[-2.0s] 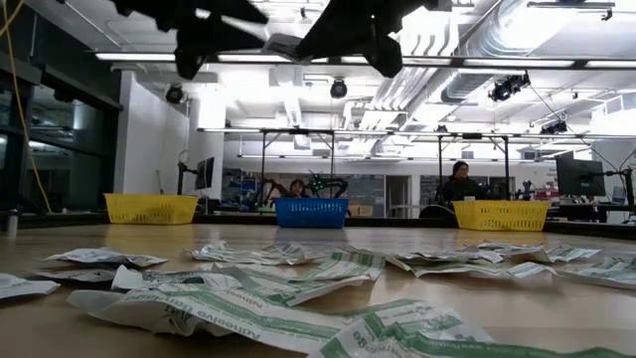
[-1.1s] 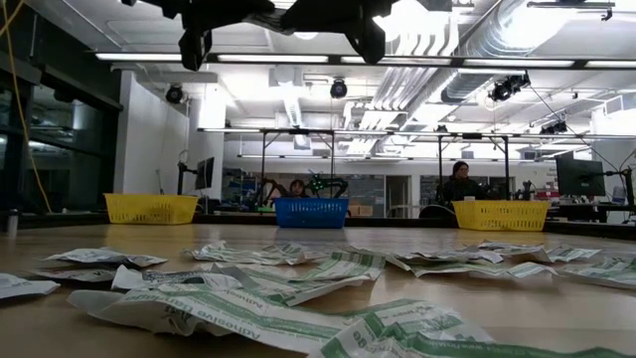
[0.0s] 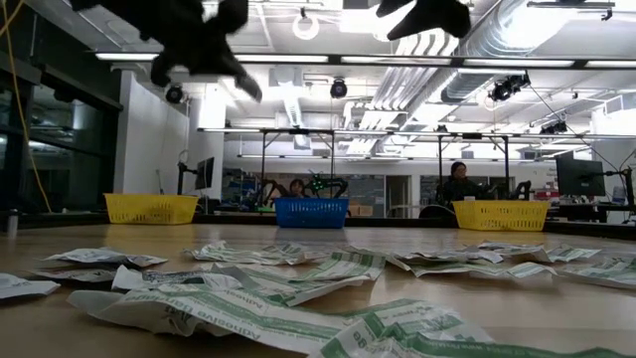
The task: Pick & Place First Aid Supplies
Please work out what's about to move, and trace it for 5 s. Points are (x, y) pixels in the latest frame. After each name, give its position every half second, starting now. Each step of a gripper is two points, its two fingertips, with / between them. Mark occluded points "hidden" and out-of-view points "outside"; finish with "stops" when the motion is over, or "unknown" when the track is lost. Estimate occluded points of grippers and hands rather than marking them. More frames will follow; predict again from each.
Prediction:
small white wipe packet: (248, 87) (211, 148) (175, 172) (165, 179) hidden hidden hidden hidden hidden hidden hidden
robot's left gripper: (245, 58)/(245, 58) (210, 134)/(210, 134) (167, 154)/(167, 154) (166, 159)/(170, 159) (201, 150)/(211, 146) (252, 108)/(257, 102) (318, 83)/(318, 83) (418, 101)/(418, 101) (474, 157)/(474, 157) (488, 183)/(488, 183) (477, 216)/(477, 216)
robot's right gripper: (378, 18)/(388, 38) (399, 39)/(412, 52) (401, 62)/(417, 71) (402, 74)/(415, 80) (410, 81)/(418, 89) (457, 142)/(471, 156) (494, 181)/(518, 193) (530, 195)/(559, 203) (563, 183)/(593, 191) (553, 163)/(581, 174) (544, 177)/(573, 194)

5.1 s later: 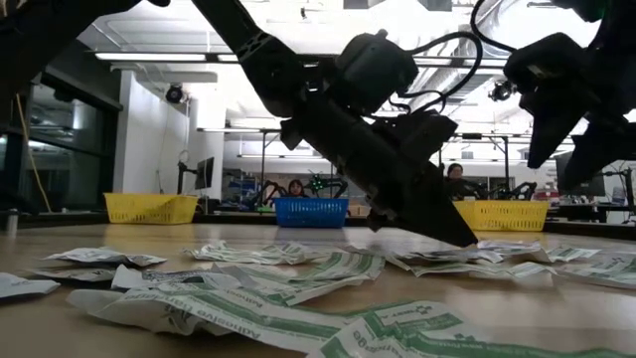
small white wipe packet: (510, 249) (510, 249) (510, 249) (511, 247) (509, 247) (510, 245) (515, 245) (517, 246) (517, 246) (520, 248) (492, 199)
robot's left gripper: (477, 220)/(477, 220) (465, 257)/(465, 257) (464, 259)/(464, 259) (464, 260)/(464, 260) (464, 260)/(464, 260) (466, 258)/(466, 258) (474, 248)/(475, 247) (472, 249)/(474, 248) (472, 249)/(473, 248) (472, 249)/(473, 248) (436, 218)/(437, 217)
robot's right gripper: (535, 169)/(563, 188) (542, 198)/(574, 218) (519, 239)/(554, 259) (516, 243)/(538, 256) (535, 254)/(535, 255) (539, 231)/(540, 231) (546, 226)/(546, 226) (524, 225)/(548, 242) (525, 231)/(550, 254) (536, 249)/(537, 250) (530, 245)/(530, 245)

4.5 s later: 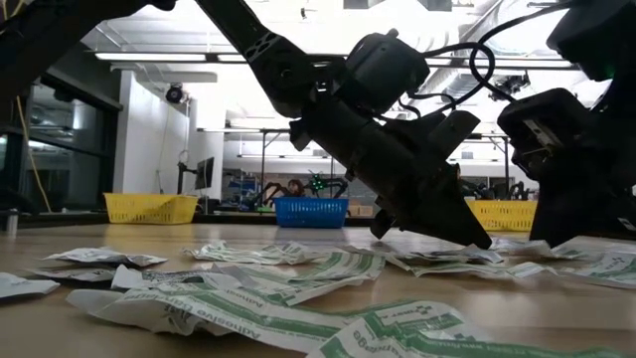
small white wipe packet: (520, 248) (492, 199) (464, 150) (436, 101) (430, 70) (415, 37) (406, 38) (391, 49) (329, 82) (238, 138) (201, 179)
robot's left gripper: (472, 249)/(473, 248) (436, 218)/(437, 217) (379, 144)/(379, 144) (387, 58)/(387, 57) (404, 23)/(409, 1) (401, 34)/(412, 2) (402, 29)/(408, 15) (406, 20)/(406, 19) (315, 81)/(315, 81) (236, 125)/(236, 125) (214, 169)/(214, 169)
robot's right gripper: (536, 249)/(537, 250) (530, 245)/(530, 245) (477, 187)/(477, 187) (447, 109)/(447, 109) (443, 74)/(443, 74) (427, 38)/(427, 38) (414, 32)/(414, 32) (414, 27)/(414, 30) (428, 20)/(431, 36) (431, 34)/(438, 48) (434, 42)/(443, 53)

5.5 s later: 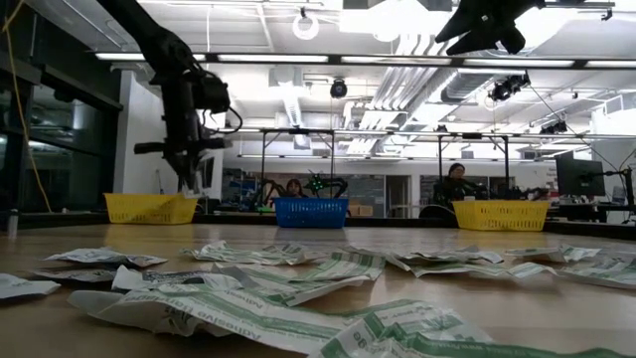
small white wipe packet: (192, 185) (186, 168) (163, 175) hidden hidden hidden hidden hidden hidden hidden hidden
robot's left gripper: (189, 178)/(189, 178) (183, 160)/(183, 160) (151, 170)/(151, 170) (146, 169)/(160, 172) (225, 145)/(235, 141) (289, 107)/(298, 99) (301, 82)/(306, 69) (303, 69)/(305, 53) stops
robot's right gripper: (435, 44)/(445, 55) (436, 45)/(446, 55) (436, 46)/(446, 56) (437, 48)/(448, 58) (456, 65)/(463, 80) (534, 73)/(528, 95) outside outside outside outside outside

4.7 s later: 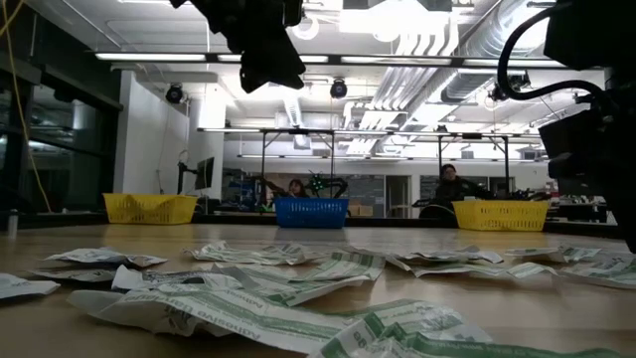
green and white wrapped bandage: (618, 259) (620, 259) (624, 254) (544, 207) (413, 131) (352, 141) (310, 167) (306, 188) hidden hidden hidden
robot's left gripper: (302, 67)/(304, 52) (300, 68)/(302, 53) (297, 71)/(298, 56) (299, 74)/(302, 60) (302, 80)/(307, 68) (297, 73)/(302, 62) (259, 63)/(262, 55) (254, 42)/(254, 33) stops
robot's right gripper: outside outside outside (548, 185)/(548, 185) (430, 120)/(430, 120) (367, 130)/(367, 130) (318, 160)/(318, 160) (318, 176)/(321, 178) (322, 158)/(331, 164) (388, 126)/(396, 132) (459, 147)/(470, 156)

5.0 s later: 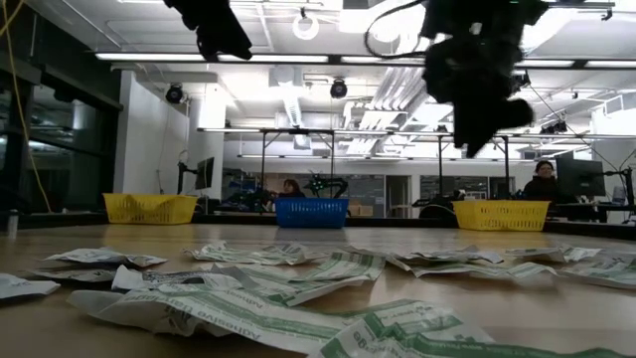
green and white wrapped bandage: (556, 255) (556, 255) (556, 255) (556, 255) (557, 253) (558, 249) (559, 246) (494, 206) (424, 171) (362, 146) (320, 164)
robot's left gripper: (250, 43)/(250, 31) (250, 44)/(251, 31) (250, 71)/(252, 55) (251, 63)/(252, 47) (250, 60)/(251, 44) (249, 61)/(250, 45) (248, 62)/(249, 46) (248, 61)/(249, 45) (249, 62)/(249, 46) (250, 61)/(249, 48) (223, 54)/(221, 42)
robot's right gripper: (459, 147)/(470, 156) (525, 194)/(537, 208) (591, 218)/(598, 233) (585, 239)/(592, 252) (579, 247)/(585, 261) (579, 260)/(585, 270) (582, 266)/(582, 266) (518, 199)/(518, 199) (442, 129)/(442, 129) (379, 115)/(379, 115) (328, 155)/(328, 155)

